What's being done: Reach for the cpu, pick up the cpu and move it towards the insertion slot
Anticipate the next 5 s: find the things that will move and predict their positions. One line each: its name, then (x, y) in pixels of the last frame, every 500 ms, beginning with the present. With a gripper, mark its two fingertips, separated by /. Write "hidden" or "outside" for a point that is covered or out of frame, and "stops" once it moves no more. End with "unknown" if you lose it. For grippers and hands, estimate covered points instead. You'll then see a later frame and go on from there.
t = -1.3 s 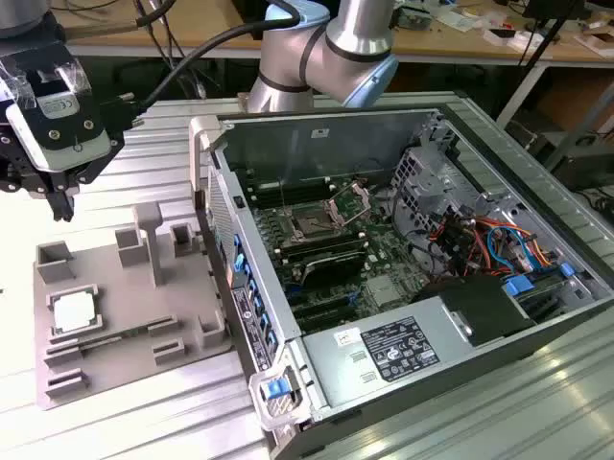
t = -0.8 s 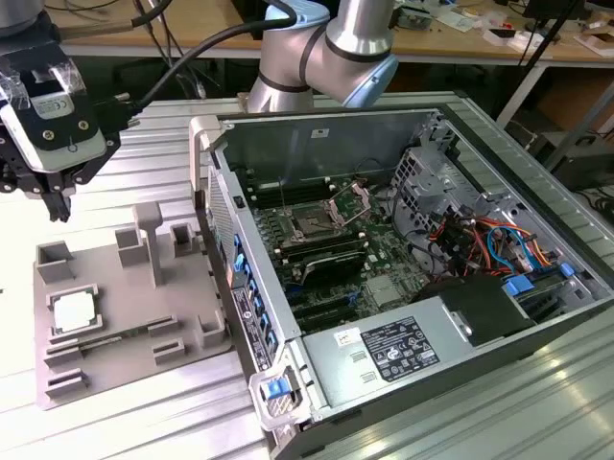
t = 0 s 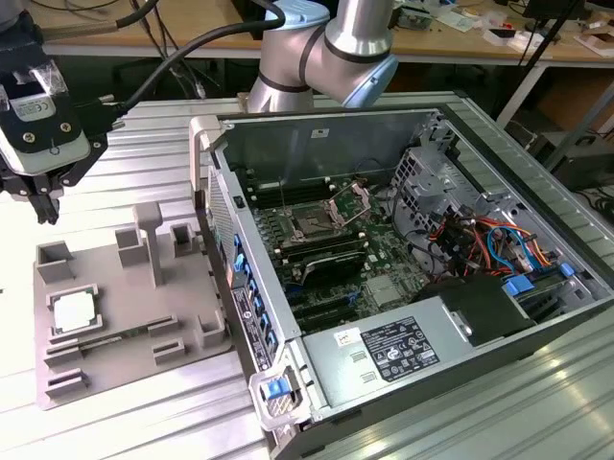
gripper: (51, 212)/(50, 213) (44, 214)/(44, 214) (41, 216)/(40, 216) (35, 217)/(34, 217) (31, 219)/(31, 219) (28, 220)/(27, 220) (21, 221)/(21, 221) (17, 222)/(17, 222) (14, 223)/(13, 223) (10, 224)/(10, 224) (7, 225)/(6, 225)

